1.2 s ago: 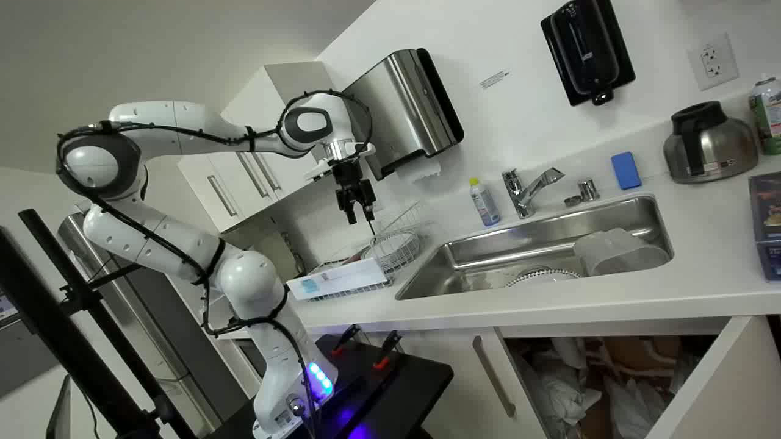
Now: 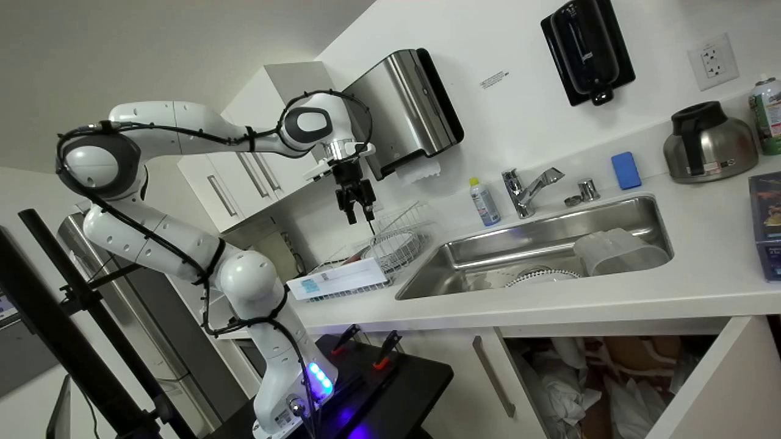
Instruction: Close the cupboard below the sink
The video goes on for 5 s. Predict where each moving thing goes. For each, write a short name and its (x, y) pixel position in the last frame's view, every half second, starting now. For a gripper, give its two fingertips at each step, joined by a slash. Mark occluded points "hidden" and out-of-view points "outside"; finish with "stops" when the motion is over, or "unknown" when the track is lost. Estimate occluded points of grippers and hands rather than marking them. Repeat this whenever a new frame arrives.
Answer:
white cupboard door: (727, 393) (727, 393) (727, 393) (727, 393) (727, 393) (727, 393) (727, 393) (727, 393) (726, 393) (720, 392) (686, 391)
gripper: (371, 220)/(354, 224) (384, 218)/(369, 219) (432, 245)/(424, 233) (444, 252)/(437, 239) (463, 266)/(461, 246) (518, 337)/(530, 301) outside/(647, 410) outside outside outside (593, 427)/(593, 427)

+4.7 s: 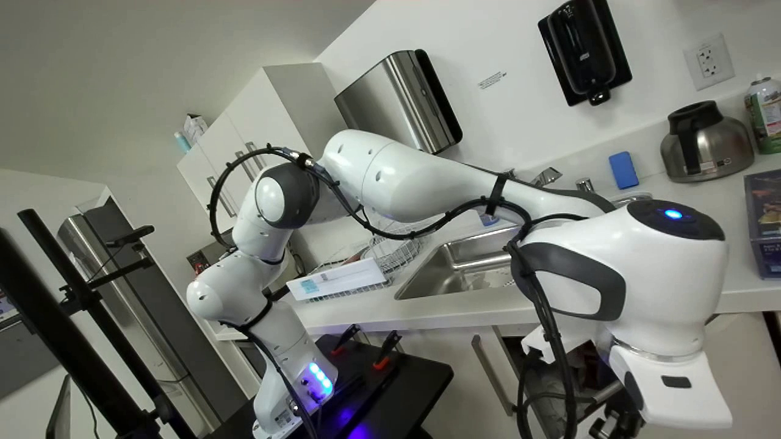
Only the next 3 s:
white cupboard door: (708, 391) (667, 391) (652, 388) (651, 384) stops
gripper: outside (580, 409)/(580, 409) (568, 377)/(569, 377) (565, 359)/(565, 359) (555, 338)/(555, 337) (528, 298)/(528, 297) (476, 231)/(476, 231)

